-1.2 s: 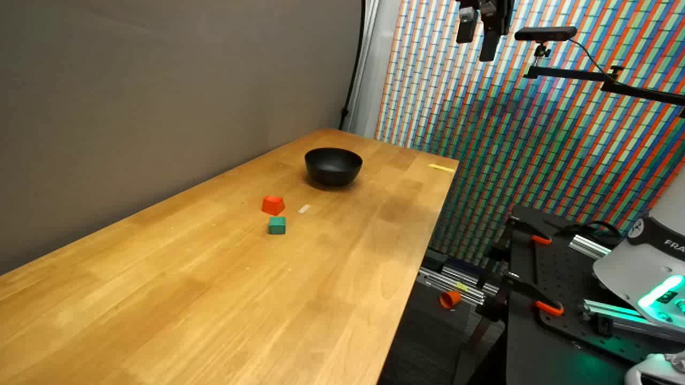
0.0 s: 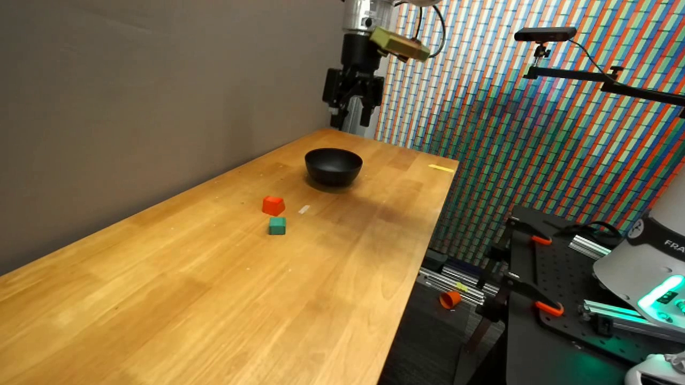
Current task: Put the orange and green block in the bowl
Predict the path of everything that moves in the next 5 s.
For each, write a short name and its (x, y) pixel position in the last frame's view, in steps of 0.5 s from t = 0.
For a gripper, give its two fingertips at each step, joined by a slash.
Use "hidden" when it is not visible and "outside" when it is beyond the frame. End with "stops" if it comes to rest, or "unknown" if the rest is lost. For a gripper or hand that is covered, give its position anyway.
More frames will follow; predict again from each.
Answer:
orange block: (273, 205) (273, 205) (273, 205) (273, 205) (273, 205) (273, 204) (275, 193) (287, 149) (312, 139) (328, 169) (329, 171)
gripper: (363, 126)/(336, 127) (321, 151)/(294, 155) (300, 166)/(273, 173) (295, 183)/(269, 193) (291, 198)/(266, 209) (286, 201)/(268, 213) (281, 192)/(272, 199) (292, 141)/(281, 146) (322, 136)/(310, 139) (343, 146)/(317, 154) (319, 174)/(285, 182)

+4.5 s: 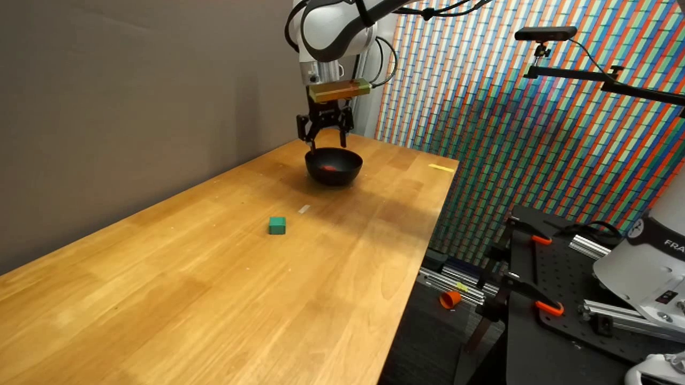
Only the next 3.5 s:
green block: (277, 226) (277, 226) (277, 226) (277, 226) (277, 226) (277, 226) (278, 223) (288, 187)
gripper: (342, 147)/(315, 155) (318, 176)/(284, 185) (322, 217)/(293, 235) (315, 222)/(293, 245) (304, 205)/(287, 226) (296, 211)/(280, 232) (286, 221)/(280, 231) (295, 194)/(288, 201)

